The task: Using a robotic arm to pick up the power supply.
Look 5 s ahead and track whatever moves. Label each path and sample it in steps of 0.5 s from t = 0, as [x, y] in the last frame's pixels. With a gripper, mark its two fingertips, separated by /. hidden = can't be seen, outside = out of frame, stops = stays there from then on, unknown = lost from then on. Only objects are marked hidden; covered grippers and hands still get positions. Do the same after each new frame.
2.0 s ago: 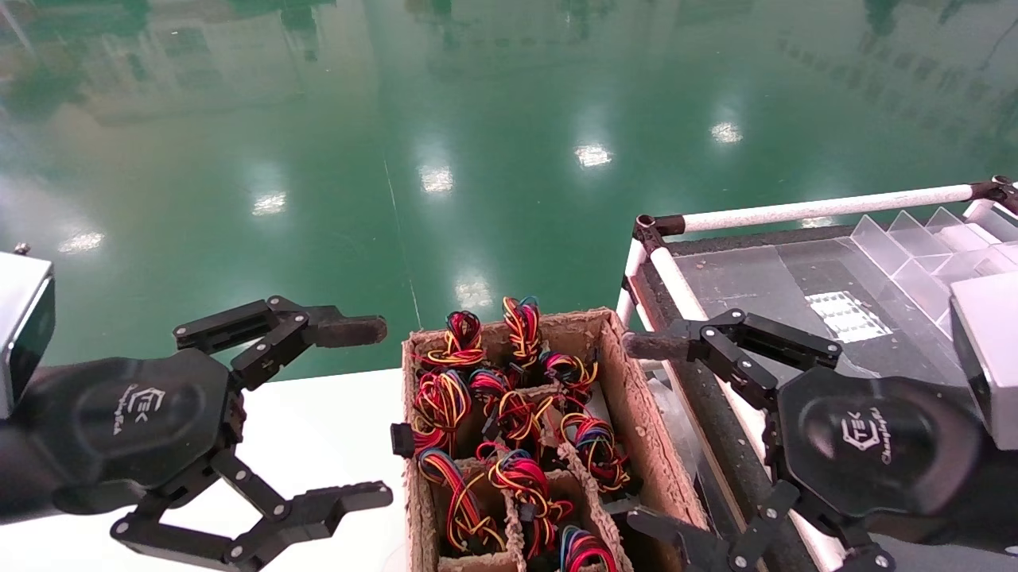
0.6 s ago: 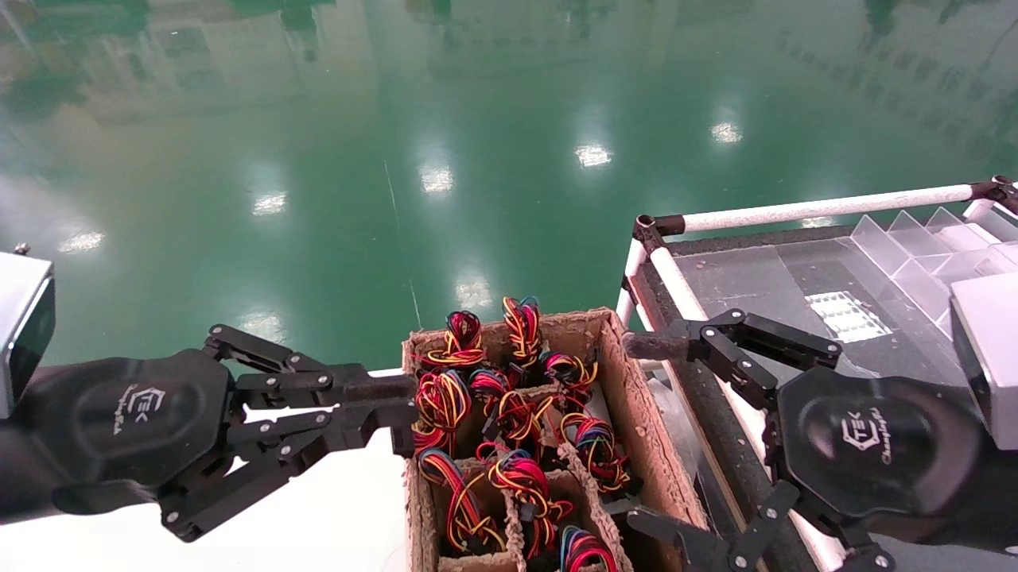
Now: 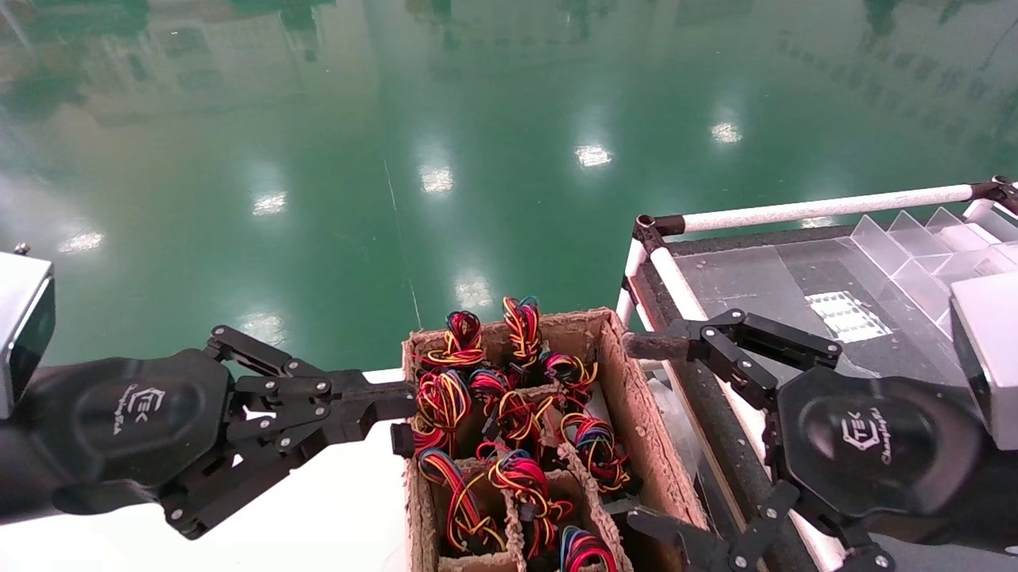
grey power supply with coloured cables: [601, 470] [601, 470] [601, 470] [601, 470] [601, 470] [601, 470] [601, 470] [600, 469] [600, 469] [601, 462] [611, 427]
robot's left gripper: [418, 404]/[418, 396] [417, 417]/[416, 383] [407, 454]/[407, 354] [389, 487]/[392, 333] [383, 497]/[386, 327] stops
robot's right gripper: [614, 522]/[622, 377] [617, 501]/[628, 371] [620, 479]/[633, 387] [629, 482]/[634, 402] [620, 482]/[615, 404] [608, 478]/[600, 403] [603, 469]/[597, 404] [589, 453]/[586, 416] [583, 439]/[582, 427] [583, 419]/[583, 415] [597, 340]/[598, 336]

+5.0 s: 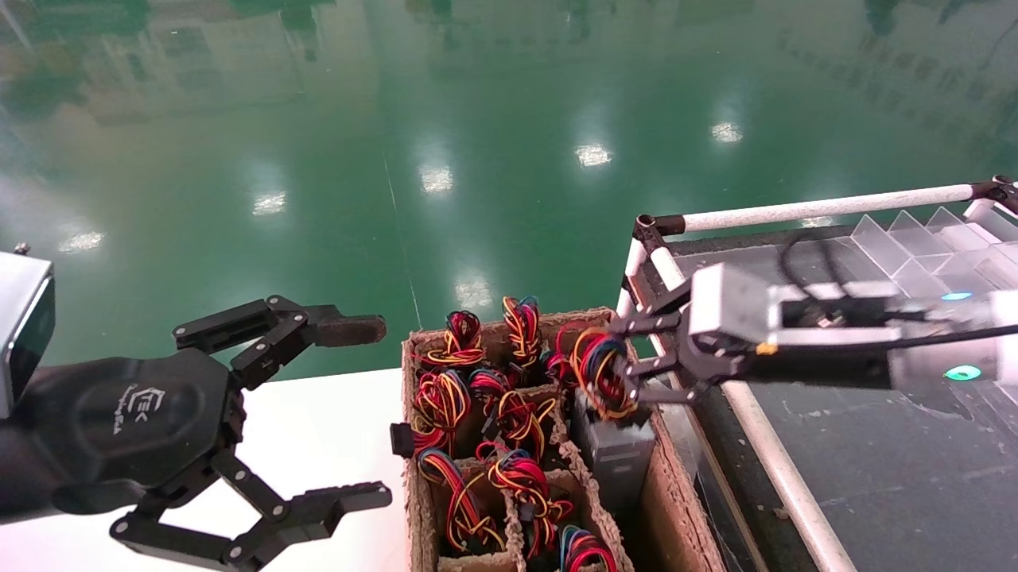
grey power supply with coloured cables: [611, 427] [646, 296] [744, 230] [756, 248] [758, 246] [791, 238] [744, 240] [705, 232] stops
robot's right gripper: [597, 340]/[598, 336] [670, 184]/[672, 179] [754, 115]/[756, 111] [767, 147]/[769, 143] [779, 144]/[781, 140] [805, 134]/[807, 131] [760, 139]/[762, 136] [701, 140]/[703, 138] [702, 133]/[704, 130] [693, 131]/[695, 128] [688, 140]/[691, 135]

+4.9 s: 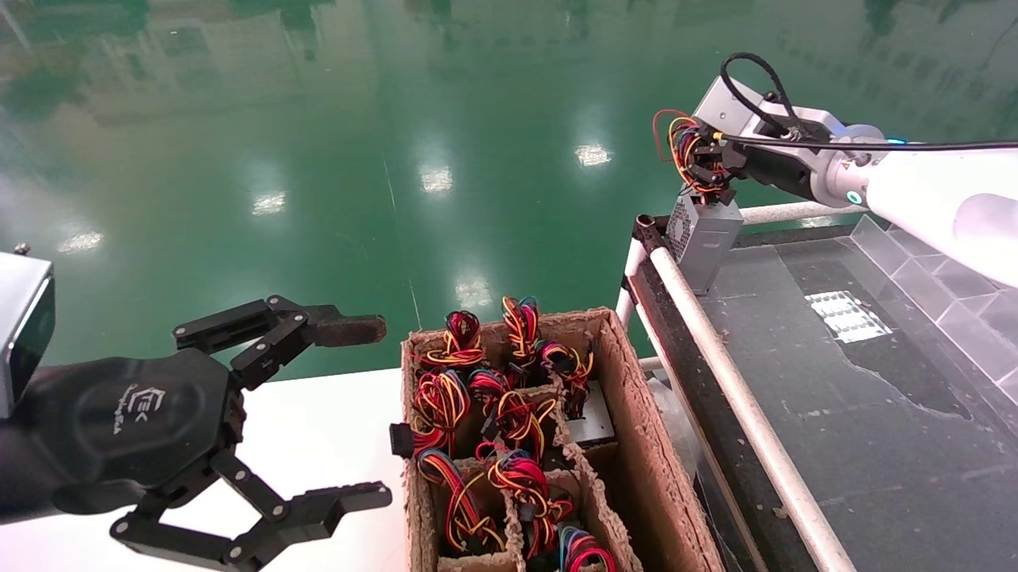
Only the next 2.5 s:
robot's right gripper: [689, 140]/[691, 136] [695, 146]/[704, 131] [697, 158]/[721, 119] [721, 77]/[775, 23] [740, 44]/outside [716, 97]/[773, 39]

